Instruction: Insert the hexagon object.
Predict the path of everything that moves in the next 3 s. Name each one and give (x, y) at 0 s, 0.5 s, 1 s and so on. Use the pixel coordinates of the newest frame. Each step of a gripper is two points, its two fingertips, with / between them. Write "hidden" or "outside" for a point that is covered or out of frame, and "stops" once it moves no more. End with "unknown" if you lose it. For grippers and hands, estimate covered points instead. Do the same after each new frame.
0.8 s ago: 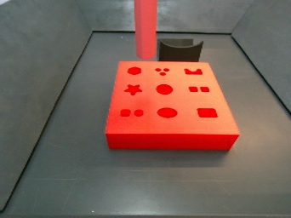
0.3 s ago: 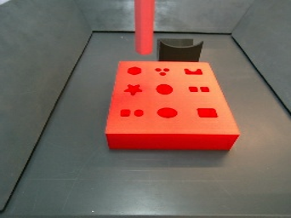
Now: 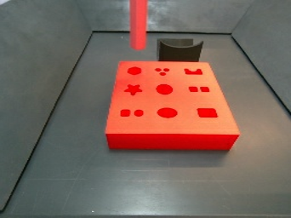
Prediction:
red hexagonal peg: (138, 5) (135, 17) (140, 25) (136, 31) (136, 35) (135, 39) (136, 55)
gripper: outside outside outside (143, 8)/(125, 10) (146, 10)/(128, 12) (143, 15)/(126, 17) (143, 34)/(127, 36)

